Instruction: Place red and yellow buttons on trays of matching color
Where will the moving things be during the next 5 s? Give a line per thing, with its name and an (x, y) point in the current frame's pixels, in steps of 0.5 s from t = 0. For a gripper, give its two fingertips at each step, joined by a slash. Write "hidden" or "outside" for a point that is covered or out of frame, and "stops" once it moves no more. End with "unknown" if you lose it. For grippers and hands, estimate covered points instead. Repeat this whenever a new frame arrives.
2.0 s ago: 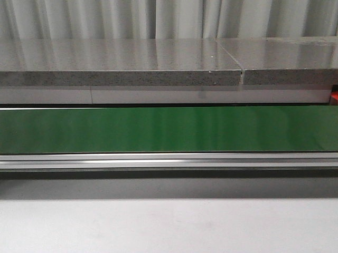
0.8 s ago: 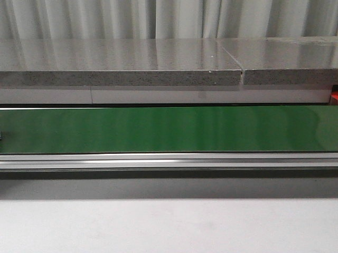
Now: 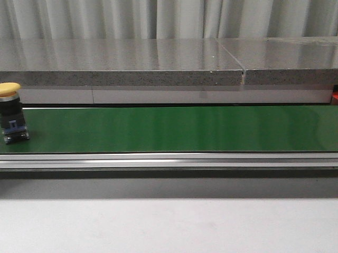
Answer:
yellow push button: (13, 113) (29, 113) (46, 113) (65, 112) (85, 112) (104, 112) (121, 112) (139, 112) (157, 112) (176, 111) (195, 111)
red push button: hidden hidden hidden hidden hidden hidden hidden hidden (7, 118) (20, 114) (32, 111)
robot's right gripper: outside outside outside outside outside outside outside outside outside outside (247, 40)/(288, 37)

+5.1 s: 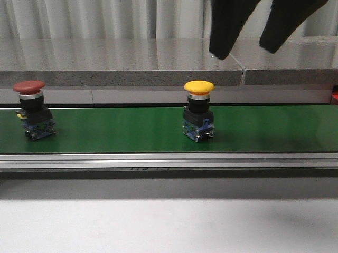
yellow push button: (199, 111) (214, 111) (240, 88) (266, 55) hidden hidden hidden hidden hidden hidden hidden
red push button: (35, 110) (51, 110) (68, 110) (85, 110) (103, 109) (120, 109) (138, 109) (155, 109) (173, 109) (190, 108) (207, 108)
robot's right gripper: (237, 51)/(276, 47) (207, 101)/(240, 93) (216, 88)/(236, 84) (323, 34)/outside outside outside outside outside outside outside outside

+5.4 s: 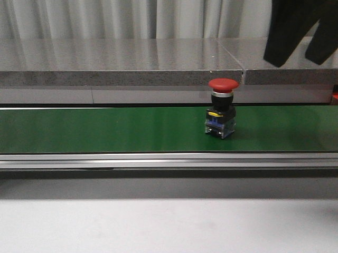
red push button: (221, 108) (238, 108) (248, 98) (324, 52) hidden hidden hidden hidden hidden hidden hidden
robot's right gripper: (289, 62)/(322, 61) (245, 94)/(271, 90) (248, 89)/(262, 87) (327, 39)/outside outside outside outside outside outside outside outside

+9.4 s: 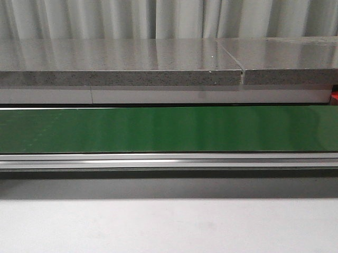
red push button: hidden hidden hidden hidden hidden hidden hidden (1, 122) (3, 112) (11, 108) (25, 107)

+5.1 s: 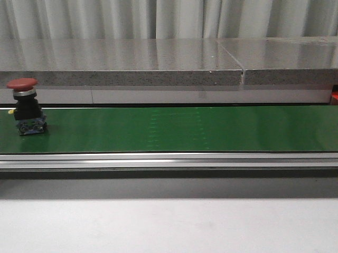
red push button: (27, 106) (43, 106) (59, 106) (74, 106) (90, 106) (108, 106) (123, 106) (139, 105) (155, 105) (171, 105) (186, 105)
yellow push button: hidden hidden hidden hidden hidden hidden hidden hidden hidden (2, 127) (7, 121)

